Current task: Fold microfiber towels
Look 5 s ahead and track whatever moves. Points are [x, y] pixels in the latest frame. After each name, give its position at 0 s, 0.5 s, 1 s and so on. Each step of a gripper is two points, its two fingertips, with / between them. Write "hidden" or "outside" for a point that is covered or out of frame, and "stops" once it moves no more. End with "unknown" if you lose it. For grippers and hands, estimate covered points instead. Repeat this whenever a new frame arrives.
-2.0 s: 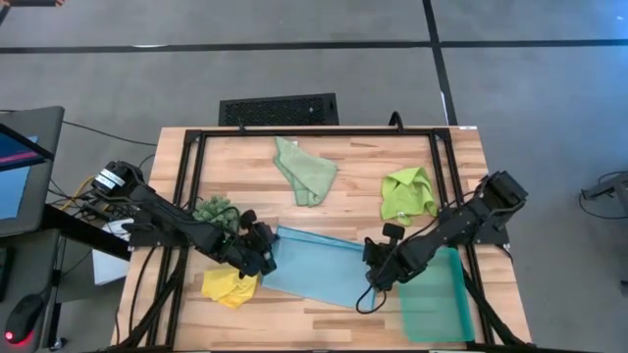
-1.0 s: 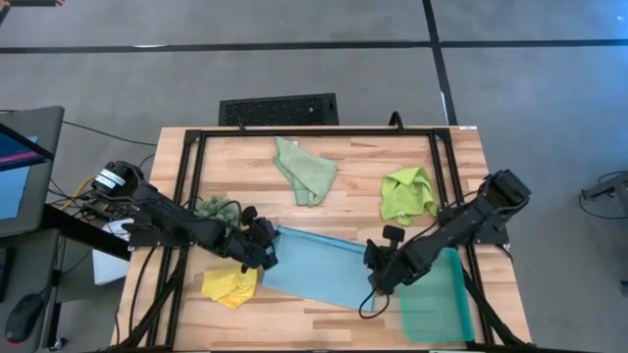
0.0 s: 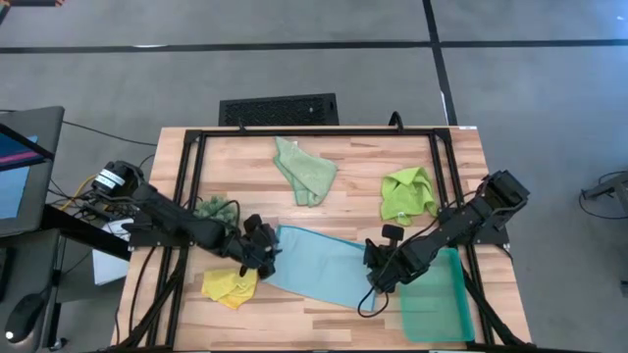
blue microfiber towel: [321, 268] [320, 269] [318, 272] [318, 272] [319, 271] [318, 266] [318, 263] [320, 260] [323, 262] [330, 280] [329, 281]
robot's left gripper: [280, 243]/[282, 251] [270, 265]/[272, 273] [266, 274]/[268, 282] [276, 264]/[279, 272] [293, 244]/[296, 252] [277, 220]/[281, 227] [286, 232]/[290, 239] [294, 252]/[298, 259] [293, 257]/[296, 265] [282, 255]/[287, 261] [278, 228]/[283, 234]
robot's right gripper: [378, 255]/[378, 255] [378, 255]/[378, 255] [381, 256]/[381, 256] [379, 257]/[379, 256] [376, 257]/[376, 257] [376, 256]/[376, 256] [374, 242]/[374, 241] [374, 230]/[377, 221] [351, 290]/[350, 281] [345, 319]/[344, 316] [348, 271]/[348, 270]

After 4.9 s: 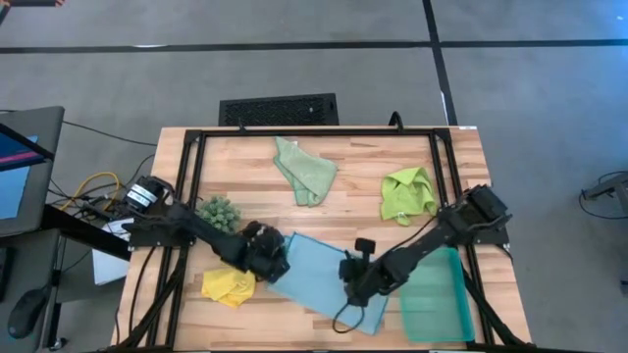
blue microfiber towel: [329, 283] [331, 274] [335, 272] [331, 299] [335, 304] [336, 299] [333, 286] [330, 277] [318, 273] [308, 270] [323, 262]
robot's left gripper: [279, 239]/[283, 245] [292, 215]/[296, 222] [288, 245]/[291, 252] [290, 221]/[294, 227] [303, 254]/[305, 262] [302, 256]/[305, 264] [306, 216]/[308, 224] [306, 242]/[307, 250] [298, 213]/[298, 221] [310, 228]/[309, 236] [309, 244]/[308, 252]
robot's right gripper: [348, 271]/[348, 270] [347, 279]/[347, 278] [340, 263]/[341, 262] [329, 293]/[329, 292] [335, 253]/[336, 246] [328, 246]/[329, 243] [346, 236]/[347, 232] [346, 243]/[346, 236] [346, 264]/[345, 257] [354, 237]/[354, 231] [357, 233]/[357, 228]

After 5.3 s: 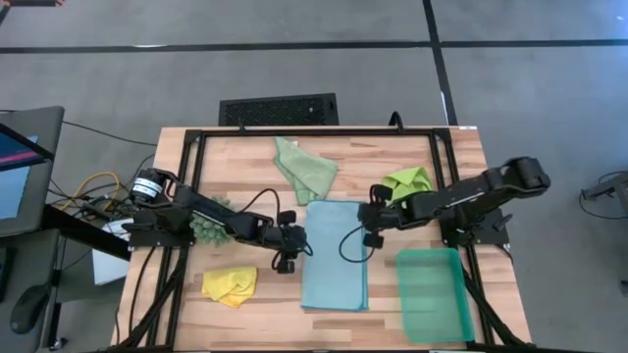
blue microfiber towel: [336, 255] [336, 255] [337, 253] [339, 251] [341, 250] [334, 247] [323, 242] [322, 240] [320, 230] stops
robot's left gripper: [303, 241]/[303, 249] [306, 242]/[306, 250] [307, 237]/[307, 245] [307, 234]/[307, 242] [310, 247]/[309, 256] [315, 253]/[313, 260] [297, 219]/[295, 227] [293, 253]/[292, 261] [283, 244]/[283, 253] [284, 269]/[283, 279] [279, 267]/[277, 278]
robot's right gripper: [362, 217]/[363, 212] [358, 207]/[360, 203] [357, 204]/[358, 200] [357, 206]/[357, 205] [366, 203]/[366, 202] [370, 206]/[370, 205] [373, 224]/[373, 223] [369, 231]/[369, 226] [364, 248]/[362, 239] [364, 258]/[362, 250] [363, 258]/[361, 250]

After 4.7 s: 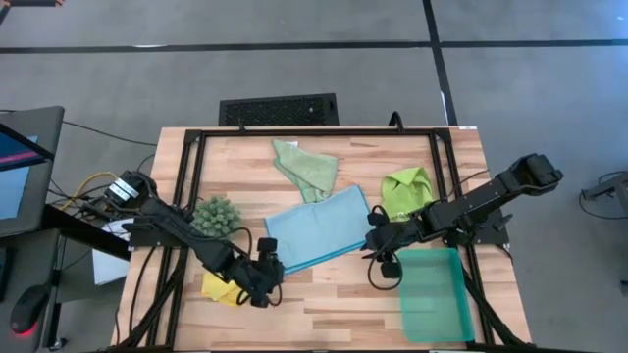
translucent green plastic tray: [435, 294] [435, 294] [435, 294] [435, 294] [435, 292] [436, 288] [423, 282] [429, 289] [426, 290] [419, 288] [418, 288]
robot's left gripper: [283, 269]/[282, 282] [281, 266]/[279, 274] [281, 268]/[280, 272] [282, 259]/[282, 259] [275, 234]/[275, 234] [267, 229]/[267, 229] [266, 230]/[266, 230] [268, 231]/[268, 231] [269, 233]/[269, 233] [270, 226]/[270, 226] [266, 225]/[266, 225]
robot's right gripper: [363, 258]/[361, 250] [367, 264]/[365, 256] [370, 274]/[368, 265] [365, 268]/[363, 259] [376, 247]/[372, 236] [375, 241]/[369, 230] [372, 236]/[367, 228] [382, 255]/[379, 244] [412, 305]/[411, 291] [371, 256]/[370, 249] [367, 245]/[362, 237]

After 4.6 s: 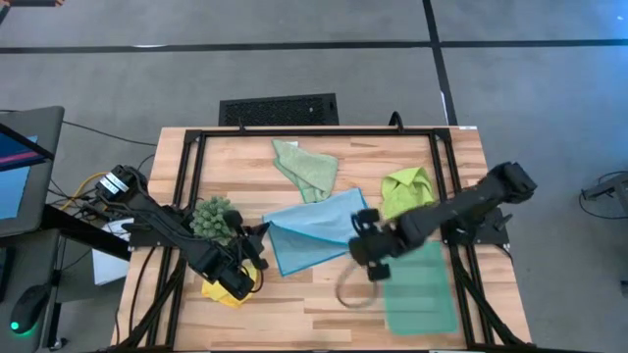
blue microfiber towel: [319, 231] [318, 232] [317, 232] [312, 235] [298, 241] [296, 242] [296, 242] [296, 242] [311, 241] [316, 231] [318, 219]
robot's left gripper: [269, 223]/[269, 223] [266, 225]/[266, 225] [266, 225]/[266, 225] [264, 226]/[264, 226] [242, 202]/[242, 202] [244, 204]/[244, 204] [246, 209]/[246, 209] [248, 210]/[248, 210] [259, 205]/[259, 205] [273, 182]/[273, 182] [273, 165]/[273, 165]
robot's right gripper: [360, 250]/[359, 242] [370, 245]/[364, 236] [363, 238]/[361, 235] [363, 249]/[362, 249] [344, 253]/[340, 246] [321, 256]/[314, 248] [313, 255]/[309, 250] [309, 237]/[309, 236] [343, 198]/[343, 198] [364, 215]/[364, 215] [363, 163]/[363, 163]

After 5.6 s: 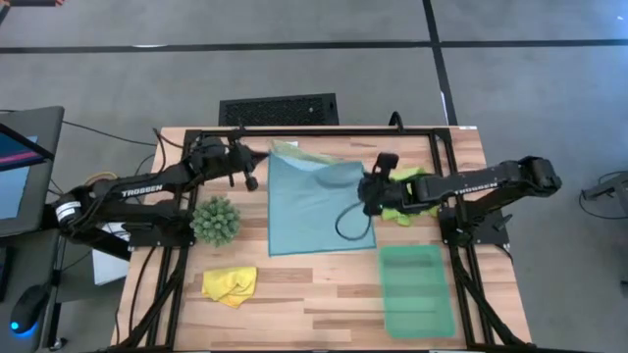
blue microfiber towel: [320, 205] [321, 220] [322, 215] [322, 207] [322, 217] [322, 223] [322, 223] [321, 226] [320, 228] [317, 231] [311, 237]
robot's left gripper: [270, 155]/[270, 155] [272, 217]/[272, 217] [276, 207]/[276, 207] [277, 166]/[277, 166] [272, 220]/[272, 220] [268, 229]/[268, 229] [268, 233]/[268, 233] [266, 234]/[266, 234] [267, 230]/[266, 239] [273, 233]/[272, 238] [265, 228]/[265, 232]
robot's right gripper: [365, 175]/[365, 174] [370, 219]/[369, 219] [372, 205]/[372, 204] [369, 162]/[369, 162] [370, 220]/[370, 220] [375, 232]/[374, 231] [376, 237]/[375, 236] [374, 246]/[372, 241] [371, 247]/[368, 238] [358, 236]/[357, 231] [347, 241]/[347, 237]

